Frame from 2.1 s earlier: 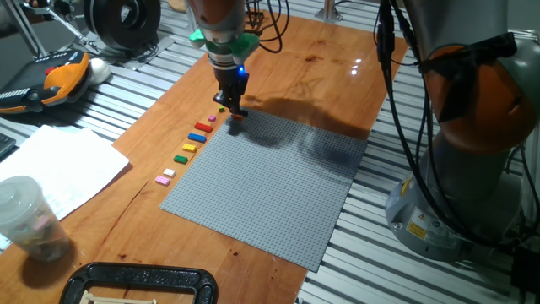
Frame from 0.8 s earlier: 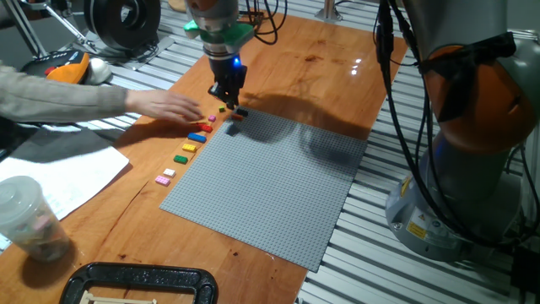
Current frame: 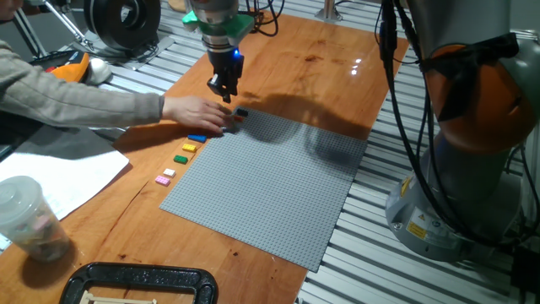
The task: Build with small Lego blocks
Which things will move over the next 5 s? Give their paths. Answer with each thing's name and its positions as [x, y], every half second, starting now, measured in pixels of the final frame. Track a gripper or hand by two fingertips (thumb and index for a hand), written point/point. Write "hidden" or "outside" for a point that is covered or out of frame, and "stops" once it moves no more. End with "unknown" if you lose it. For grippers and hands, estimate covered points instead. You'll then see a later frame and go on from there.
human hand: [219, 128]/[232, 125] [229, 126]/[241, 121] [231, 127]/[240, 122] [232, 126]/[240, 120] [233, 124]/[240, 117] [228, 124]/[236, 117] [217, 127]/[225, 119] [193, 124]/[202, 115] [110, 93]/[123, 81] [18, 57]/[30, 38] outside
gripper: [228, 100]/[234, 94] [230, 99]/[235, 93] [231, 97]/[237, 90] [232, 96]/[237, 89] [236, 94]/[240, 89] [238, 91]/[240, 89] [240, 91]/[241, 89] [241, 92]/[243, 89] [241, 91]/[243, 88] [235, 94]/[237, 92] [225, 98]/[227, 96]

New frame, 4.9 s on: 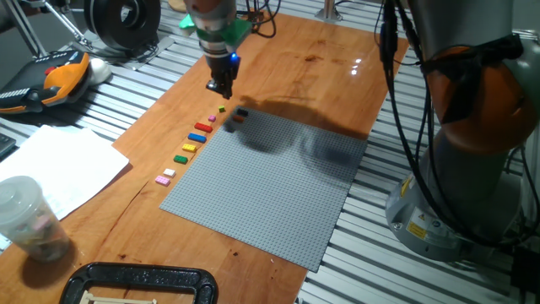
gripper: [228, 96]/[230, 94] [227, 102]/[229, 99] [230, 107]/[232, 105] [233, 112]/[234, 110] [235, 113]/[237, 111] [236, 115]/[238, 113] stops

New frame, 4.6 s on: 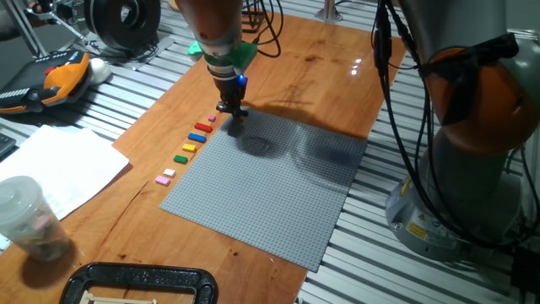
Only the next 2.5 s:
gripper: [237, 115]/[237, 115] [237, 116]/[237, 116] [238, 112]/[238, 112] [235, 103]/[235, 103] [232, 96]/[232, 96] [232, 92]/[232, 92]

